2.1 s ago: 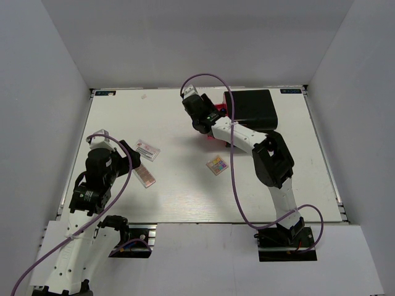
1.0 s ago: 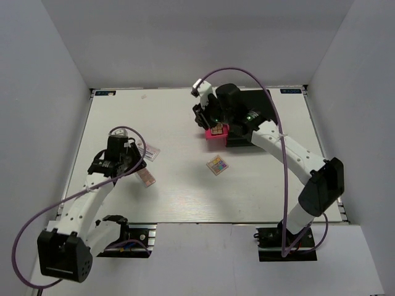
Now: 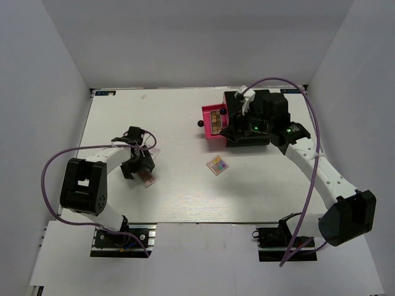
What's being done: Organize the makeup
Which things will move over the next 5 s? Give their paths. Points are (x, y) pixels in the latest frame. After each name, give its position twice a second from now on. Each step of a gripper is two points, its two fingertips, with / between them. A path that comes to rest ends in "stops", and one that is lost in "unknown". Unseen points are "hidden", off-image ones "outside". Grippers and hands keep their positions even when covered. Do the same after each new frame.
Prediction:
long nude-pink eyeshadow palette: (144, 175) (146, 170) (165, 140) (197, 119) (212, 116) (214, 119) (213, 123) stops
robot's left gripper: (133, 177)/(150, 170) (135, 176)/(148, 171) (158, 138)/(169, 134) (198, 111)/(208, 107) (206, 115)/(216, 112) (208, 110)/(222, 106) (205, 112)/(214, 109) (212, 157)/(222, 162) (207, 162)/(222, 174) (210, 154)/(224, 167) (210, 155)/(223, 168)
robot's right gripper: (220, 132)/(230, 122) (224, 130)/(233, 121) (234, 122)/(236, 121) (242, 118)/(244, 116) (245, 116)/(248, 115) (244, 119)/(251, 114) (245, 119)/(252, 114) (244, 128)/(251, 121) (246, 132)/(256, 121) (248, 132)/(259, 122) (249, 132)/(259, 122)

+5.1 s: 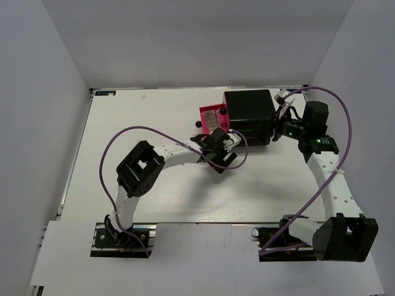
pink middle drawer: (214, 122) (214, 122) (214, 122) (214, 122) (214, 122) (214, 122) (214, 122) (214, 122) (214, 122) (214, 122) (224, 121)
robot's left gripper: (210, 155)/(223, 168) (206, 163)/(218, 174) (195, 131)/(212, 136) (201, 112)/(218, 111) (201, 117)/(217, 113) (203, 118)/(219, 114) (204, 118)/(216, 115) (179, 117)/(179, 117) (187, 130)/(194, 125) (194, 126)/(200, 120) (202, 123)/(208, 118)
robot's right gripper: (249, 132)/(259, 122) (252, 130)/(262, 120) (256, 127)/(258, 125) (256, 127)/(258, 125) (256, 128)/(258, 125) (255, 128)/(258, 126) (256, 127)/(258, 125) (260, 108)/(275, 103) (269, 98)/(281, 99) (267, 106)/(275, 107) (267, 106)/(272, 107)

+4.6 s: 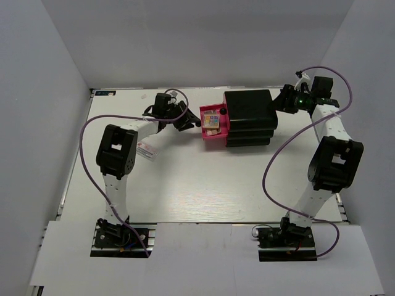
pink middle drawer: (215, 121) (226, 121) (235, 121) stops
pink bottom drawer: hidden hidden (235, 129) (235, 129) (235, 129) (235, 129) (234, 129) (231, 129) (222, 130) (215, 131) (215, 131)
robot's left gripper: (194, 126)/(201, 120) (205, 123)/(210, 117) (220, 125)/(225, 120) (218, 131)/(222, 126) (212, 131)/(219, 124) (216, 131)/(221, 124) (219, 131)/(223, 125) (217, 131)/(219, 127) (199, 133)/(202, 128) (192, 133)/(200, 123) (151, 128)/(166, 115)
robot's right gripper: (267, 106)/(274, 107) (267, 106)/(272, 107) (267, 106)/(272, 107) (267, 106)/(272, 107) (267, 106)/(273, 108) (267, 107)/(272, 108) (267, 107)/(272, 108) (267, 106)/(273, 108) (268, 106)/(273, 108) (268, 107)/(277, 110) (282, 104)/(296, 106)

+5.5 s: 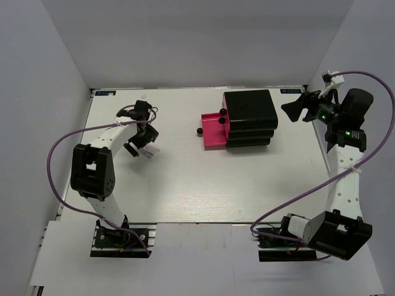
white labeled makeup case: (147, 150) (147, 150) (147, 150) (158, 142) (206, 118) (211, 121) (210, 126) (209, 130) stops
robot's left gripper: (137, 154)/(152, 141) (141, 158)/(155, 146) (143, 157)/(154, 147) (155, 146)/(168, 138) (202, 125)/(214, 122) (207, 125)/(219, 122) (204, 129)/(219, 125) (206, 127)/(220, 123) (186, 128)/(186, 128) (187, 129)/(188, 129) (200, 129)/(203, 128)
robot's right gripper: (282, 105)/(298, 100) (277, 113)/(291, 109) (275, 115)/(289, 110) (276, 115)/(286, 111) (276, 115)/(286, 111) (275, 115)/(286, 112) (275, 115)/(286, 112) (276, 115)/(286, 112) (282, 111)/(285, 111) (280, 102)/(285, 101) (273, 106)/(277, 106)

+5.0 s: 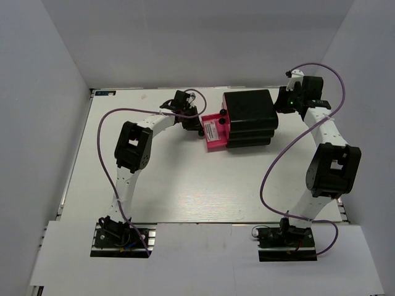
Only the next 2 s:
pink bottom drawer: (217, 131) (227, 131) (233, 131) stops
robot's left gripper: (200, 129)/(203, 128) (212, 127)/(215, 125) (218, 128)/(221, 125) (202, 131)/(210, 124) (173, 126)/(187, 120)
robot's right gripper: (273, 106)/(277, 106) (272, 106)/(276, 105) (270, 107)/(274, 106) (276, 108)/(294, 106) (282, 113)/(304, 108)

